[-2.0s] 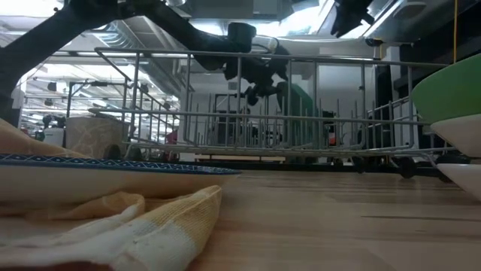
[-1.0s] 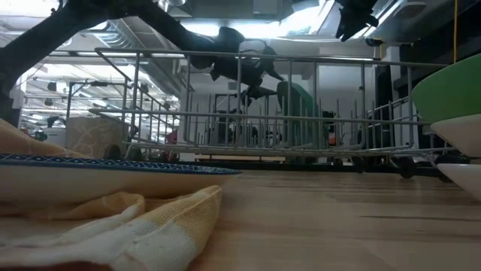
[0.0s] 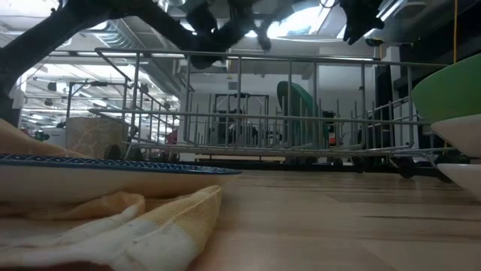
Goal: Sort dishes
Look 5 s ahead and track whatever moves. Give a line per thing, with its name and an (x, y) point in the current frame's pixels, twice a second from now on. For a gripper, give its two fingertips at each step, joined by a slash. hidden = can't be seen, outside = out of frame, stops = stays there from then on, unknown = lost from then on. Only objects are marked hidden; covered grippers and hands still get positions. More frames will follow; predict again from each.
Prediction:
light green plate: (460, 90) (460, 90) (460, 90) (460, 90) (460, 90) (460, 90) (458, 84) (454, 68) (451, 58) (446, 53) (440, 48)
robot's left gripper: (283, 1)/outside outside outside outside outside outside outside outside outside outside outside
robot's right gripper: (346, 43)/(351, 46) (331, 18)/(333, 27) outside outside outside outside outside outside outside outside outside

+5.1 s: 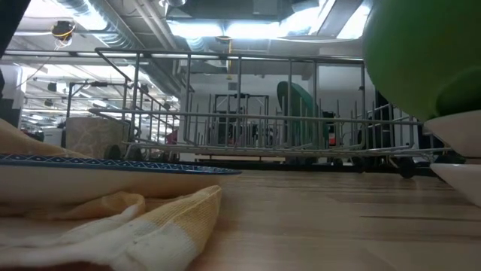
light green plate: (439, 47) (437, 45) (436, 45) (435, 49) (436, 56) (437, 64) (439, 72) (444, 75) (449, 88) (448, 99) (446, 101)
pale pink plate: (463, 130) (463, 130) (463, 131) (463, 133) (465, 136) (466, 139) (467, 141) (468, 144) (469, 147) hidden hidden
robot's left gripper: outside outside outside outside outside/(398, 5) (405, 19)/(382, 35) (394, 63)/(374, 76) (439, 28)/(430, 36) (448, 20)/(437, 30) (444, 25)/(437, 29) (444, 26)/(433, 31)

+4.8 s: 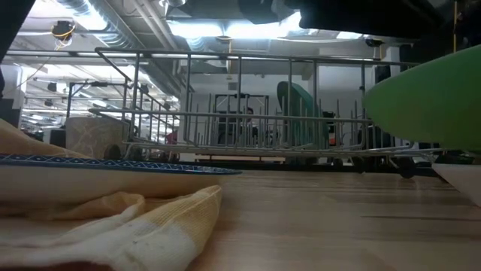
light green plate: (447, 100) (444, 103) (440, 102) (439, 107) (444, 109) (448, 95) (449, 75) (436, 129) (398, 192) (388, 199) (390, 188)
pale pink plate: hidden hidden hidden hidden hidden hidden hidden hidden (353, 87) (378, 132) (394, 162)
robot's left gripper: (444, 26)/(433, 31) (432, 38)/(418, 45) (414, 66)/(391, 80) (410, 91)/(383, 108) (424, 109)/(404, 123) (426, 97)/(425, 98) (424, 49)/(424, 49) (428, 45)/(428, 46) (419, 120)/(419, 120) (391, 137)/(390, 137) (365, 64)/(365, 64)

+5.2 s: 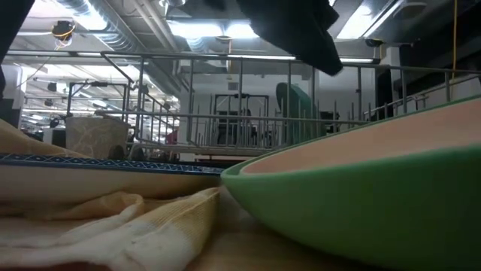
light green plate: (389, 188) (389, 188) (389, 188) (384, 189) (360, 196) (336, 202) (310, 196) (283, 186) (281, 100) (312, 93) (323, 105)
pale pink plate: (393, 162) (393, 162) (393, 162) (388, 159) (362, 145) (336, 131) (283, 108) (222, 84) hidden hidden hidden
blue patterned plate: (101, 178) (101, 178) (101, 178) (100, 178) (95, 177) (90, 176) hidden hidden (86, 176) stops
yellow and white towel: (101, 220) (101, 220) (101, 220) (99, 220) (89, 218) (79, 217) stops
robot's left gripper: (337, 71)/(337, 71) (334, 61)/(334, 61) (339, 54)/(339, 54) (349, 47)/(349, 47) (348, 47)/(348, 47) (348, 45)/(348, 45) (347, 25)/(347, 24) (339, 14)/(339, 14) outside (363, 13)/(363, 13) (288, 53)/(288, 53)

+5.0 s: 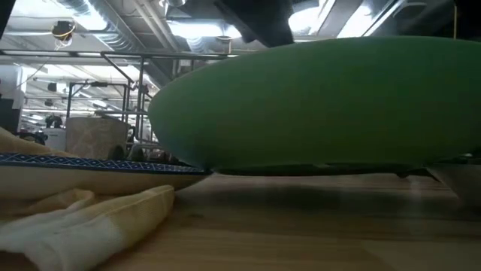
light green plate: (323, 105) (307, 132) (313, 169) stops
robot's left gripper: (288, 53)/(288, 53) (266, 92)/(266, 91) (266, 91)/(265, 91) (291, 105)/(292, 97) (311, 136)/(316, 135) (309, 146)/(314, 147) (308, 151)/(311, 153) (306, 163)/(309, 167) (306, 162)/(312, 162) (317, 142)/(325, 140) (320, 155)/(325, 156)

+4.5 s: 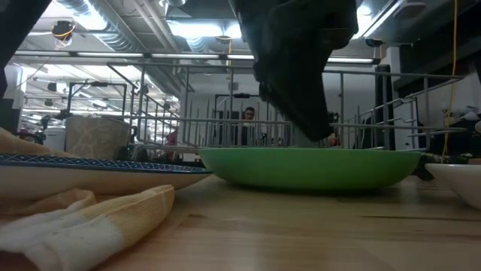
pale pink plate: hidden hidden hidden (316, 129) (278, 84) (157, 65) (88, 103) (80, 146) (84, 148) stops
robot's left gripper: (317, 142)/(325, 140) (320, 155)/(325, 156) (315, 175)/(318, 178) (316, 166)/(316, 166) (291, 46)/(291, 45) outside outside outside outside (305, 77)/(319, 64) (309, 122)/(318, 114)

